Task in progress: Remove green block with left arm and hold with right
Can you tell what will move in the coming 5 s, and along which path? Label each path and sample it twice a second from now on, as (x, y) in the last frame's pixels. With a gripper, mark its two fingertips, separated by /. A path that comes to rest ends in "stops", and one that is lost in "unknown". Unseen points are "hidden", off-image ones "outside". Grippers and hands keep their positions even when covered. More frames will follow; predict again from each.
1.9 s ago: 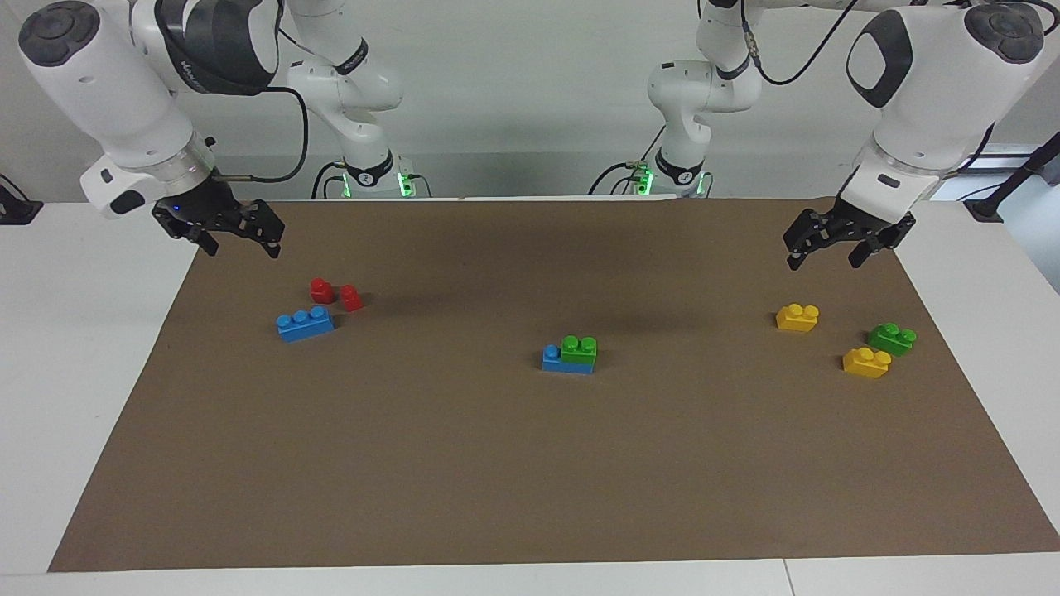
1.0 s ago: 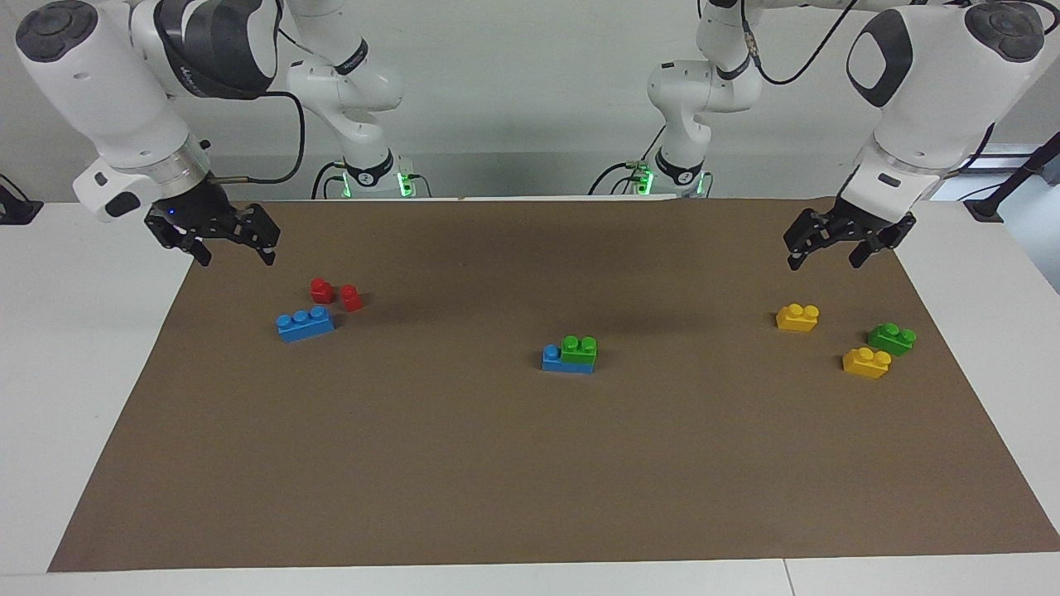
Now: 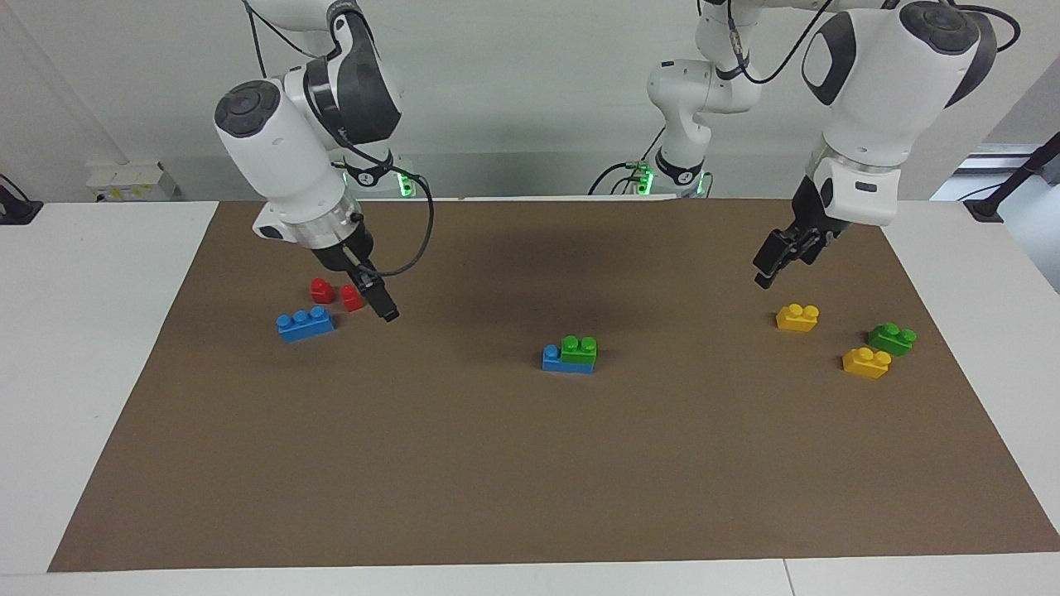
green block: (578, 349) (578, 349) (578, 349) (578, 349) (578, 349) (578, 349) (578, 349) (580, 351) (581, 349) (582, 350) (605, 339)
robot's left gripper: (765, 284)/(804, 261) (703, 292)/(721, 259) (654, 287)/(656, 250) (602, 304)/(601, 267) (588, 329)/(580, 291) (589, 348)/(578, 309) (590, 359)/(579, 320) (594, 367)/(583, 329) (596, 371)/(587, 336) (591, 362)/(588, 348) (615, 349)/(610, 335)
robot's right gripper: (372, 282)/(393, 317) (452, 305)/(453, 344) (490, 318)/(492, 359) (517, 338)/(518, 376) (532, 338)/(534, 378) (541, 339)/(544, 378) (546, 344)/(548, 378) (551, 358)/(552, 372) stops

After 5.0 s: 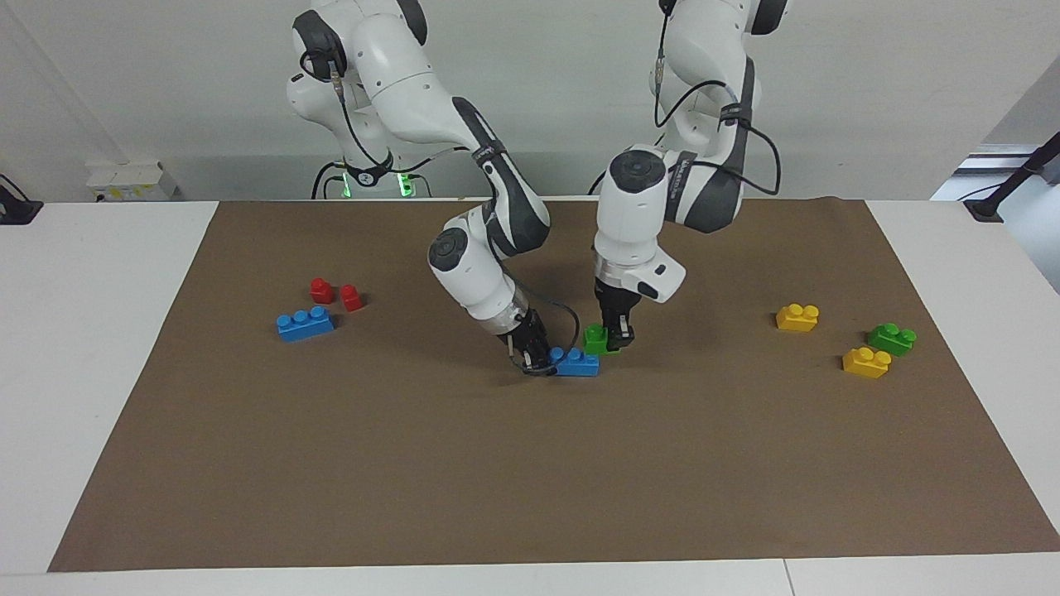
green block: (601, 339) (668, 335) (749, 336) (807, 356) (808, 384) (813, 389) stops
long blue block: (573, 363) (495, 363) (366, 354) (343, 356) (348, 364) stops
robot's left gripper: (611, 351)/(606, 337) (675, 339)/(671, 324) (762, 349)/(760, 334) (821, 371)/(820, 356) (820, 397)/(819, 382) (824, 403)/(823, 389) (827, 406)/(825, 392) (826, 417)/(823, 379) (842, 414)/(849, 379) (845, 368)/(878, 345) (826, 326)/(871, 310)
robot's right gripper: (553, 360)/(554, 374) (525, 365)/(526, 380) (349, 356)/(349, 372) (327, 356)/(326, 372) (331, 364)/(330, 379) (337, 364)/(336, 380) (325, 344)/(325, 383) (290, 290)/(308, 322) (281, 225)/(326, 237) (245, 220)/(300, 222) (241, 226)/(297, 230)

